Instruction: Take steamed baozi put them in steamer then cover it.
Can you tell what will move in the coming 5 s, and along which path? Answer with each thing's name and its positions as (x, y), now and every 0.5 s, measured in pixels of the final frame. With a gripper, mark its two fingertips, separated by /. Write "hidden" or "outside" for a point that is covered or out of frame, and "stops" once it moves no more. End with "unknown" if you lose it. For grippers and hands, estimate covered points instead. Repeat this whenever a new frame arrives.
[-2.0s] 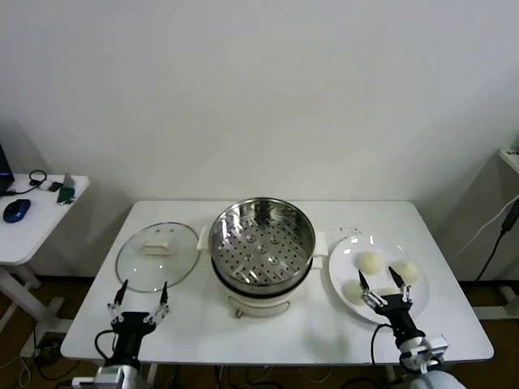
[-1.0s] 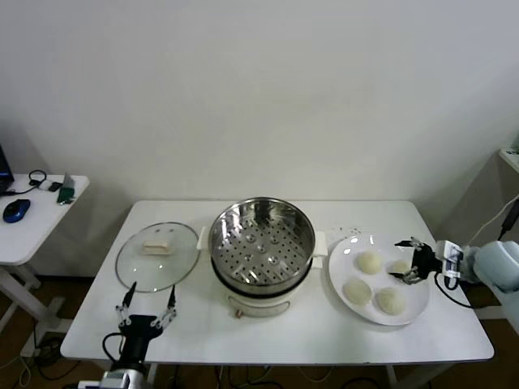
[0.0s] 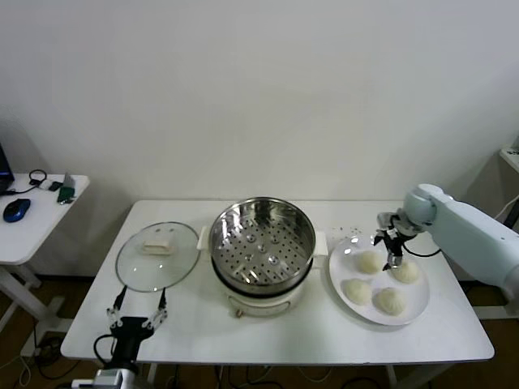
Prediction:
white baozi: (370, 262) (369, 262) (368, 255) (366, 243) (334, 195) (281, 196) (265, 220) (266, 229) stops
robot's left gripper: (126, 288)/(163, 290) (126, 288)/(163, 289) (125, 288)/(162, 290) (122, 291)/(159, 292) (123, 293)/(160, 295) (117, 293)/(155, 294) (115, 296)/(153, 297) (114, 297)/(152, 298) (114, 297)/(152, 298) (118, 295)/(156, 296) (121, 294)/(159, 296)
robot's right gripper: (374, 247)/(383, 273) (370, 252)/(379, 276) (369, 251)/(378, 273) (357, 224)/(368, 245) (314, 183)/(333, 201) (264, 197)/(290, 207) (256, 221)/(282, 225) (252, 228)/(281, 232) (269, 209)/(299, 216) (320, 199)/(340, 224) (366, 249)/(377, 278)

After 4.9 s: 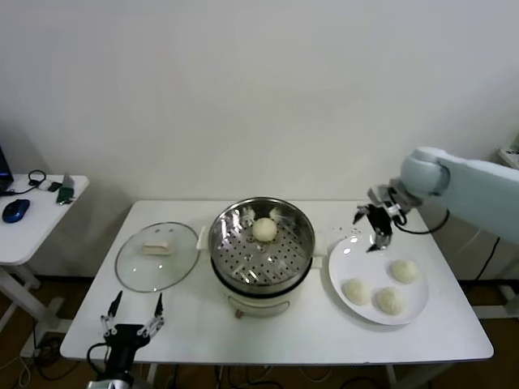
white baozi: (357, 291) (357, 291) (357, 291) (356, 290) (337, 273) (306, 245) (274, 217) (257, 216) (248, 233) (239, 250) (239, 250)
robot's left gripper: (121, 294)/(160, 295) (118, 298)/(156, 299) (116, 300)/(154, 301) (116, 301)/(154, 301) (116, 303)/(154, 303) (122, 300)/(161, 302) (125, 299)/(163, 301) (122, 298)/(161, 300) (122, 299)/(161, 300) (122, 297)/(161, 299) (124, 295)/(163, 297)
robot's right gripper: (362, 238)/(374, 267) (369, 274)/(378, 303) (360, 281)/(368, 309) (357, 281)/(363, 306) (358, 261)/(362, 285) (339, 196)/(342, 220) (276, 191)/(279, 216) (245, 223)/(249, 247) (241, 237)/(247, 263) (248, 230)/(256, 256) (304, 217)/(316, 244)

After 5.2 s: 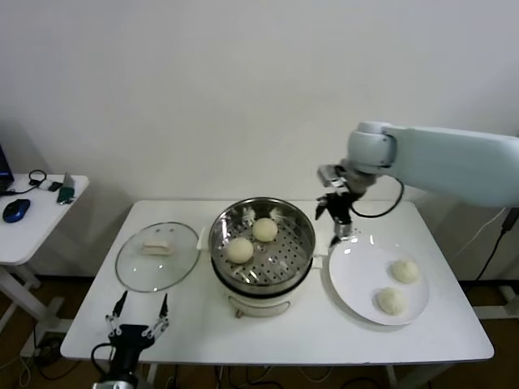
white baozi: (391, 301) (391, 301) (391, 301) (390, 301) (389, 300) (362, 270) (334, 240) (307, 222) (278, 249) (271, 258) (270, 263)
robot's left gripper: (127, 293)/(165, 296) (128, 294)/(166, 296) (127, 296)/(164, 297) (126, 298)/(164, 299) (124, 300)/(162, 301) (120, 304)/(159, 306) (125, 303)/(163, 305) (122, 302)/(160, 304) stops
robot's right gripper: (330, 226)/(344, 254) (378, 264)/(392, 293) (389, 287)/(404, 316) (387, 288)/(401, 317) (386, 290)/(398, 315) (382, 275)/(395, 299) (344, 221)/(364, 240) (285, 217)/(312, 227) (263, 253)/(291, 256) (257, 271)/(287, 272) (257, 259)/(290, 263)

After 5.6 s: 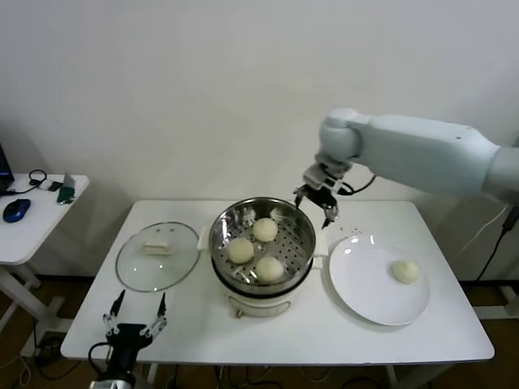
white baozi: (405, 271) (405, 271) (405, 271) (404, 271) (403, 271) (396, 258) (364, 224) (317, 193) (293, 217) (286, 240) (287, 242)
robot's right gripper: (308, 208)/(332, 229) (375, 227)/(389, 253) (403, 251)/(415, 278) (405, 259)/(415, 285) (404, 261)/(414, 285) (400, 253)/(408, 275) (365, 204)/(368, 226) (316, 183)/(319, 205) (290, 212)/(295, 235) (288, 234)/(295, 256) (290, 230)/(298, 255)

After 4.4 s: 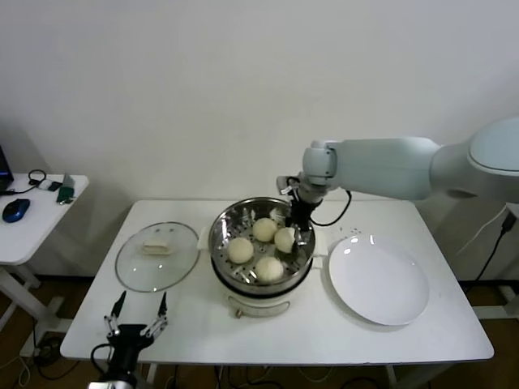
robot's left gripper: (125, 294)/(164, 295) (126, 293)/(164, 293) (125, 292)/(164, 292) (125, 289)/(163, 292) (125, 287)/(164, 292) (116, 276)/(151, 288) (130, 261)/(145, 282) (147, 246)/(153, 265) (152, 234)/(156, 253) (153, 225)/(156, 244) (153, 226)/(156, 240)
robot's right gripper: (289, 231)/(295, 254) (289, 231)/(298, 257) (290, 212)/(297, 238) (291, 174)/(286, 202) (328, 163)/(308, 184) (370, 180)/(341, 191) (414, 219)/(384, 222) (428, 246)/(396, 248) (435, 255)/(402, 257) (435, 259)/(402, 262) (435, 264)/(402, 268)

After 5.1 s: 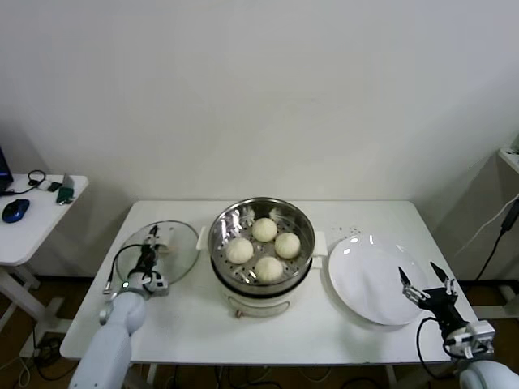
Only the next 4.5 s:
glass lid with white handle: (157, 254) (155, 254) (146, 250) (156, 243) (165, 236) (182, 231) (228, 233) (258, 237) (262, 240) (262, 241)
robot's left gripper: (154, 227)/(156, 239) (154, 234)/(155, 236) (144, 228)/(145, 230) (119, 219)/(120, 220) (119, 200)/(120, 202) (177, 202)/(178, 204) (225, 203)/(226, 205) (255, 205)/(255, 207) (261, 210)/(261, 212) (262, 212)/(262, 215)
robot's right gripper: (434, 265)/(401, 268) (434, 267)/(401, 271) (433, 265)/(401, 269) (432, 262)/(400, 267) (424, 259)/(393, 264) (411, 249)/(381, 256) stops

